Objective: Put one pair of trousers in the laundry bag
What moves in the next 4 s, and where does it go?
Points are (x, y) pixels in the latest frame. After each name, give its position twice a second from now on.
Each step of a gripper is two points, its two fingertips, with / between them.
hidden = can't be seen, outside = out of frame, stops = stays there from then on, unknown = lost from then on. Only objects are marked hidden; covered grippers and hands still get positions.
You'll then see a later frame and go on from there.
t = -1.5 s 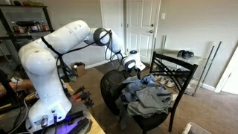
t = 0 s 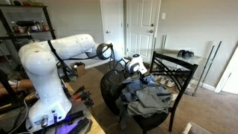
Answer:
blue jeans: (137, 83) (137, 83) (138, 82) (136, 79) (134, 76) (129, 75) (122, 75) (118, 75) (115, 75)
gripper: (143, 82)/(144, 78) (144, 80)/(144, 79) (144, 78)/(144, 78) (140, 73)/(140, 73) (133, 69)/(133, 69) (128, 65)/(128, 65) (119, 66)/(119, 66) (113, 68)/(113, 68) (109, 66)/(109, 65)

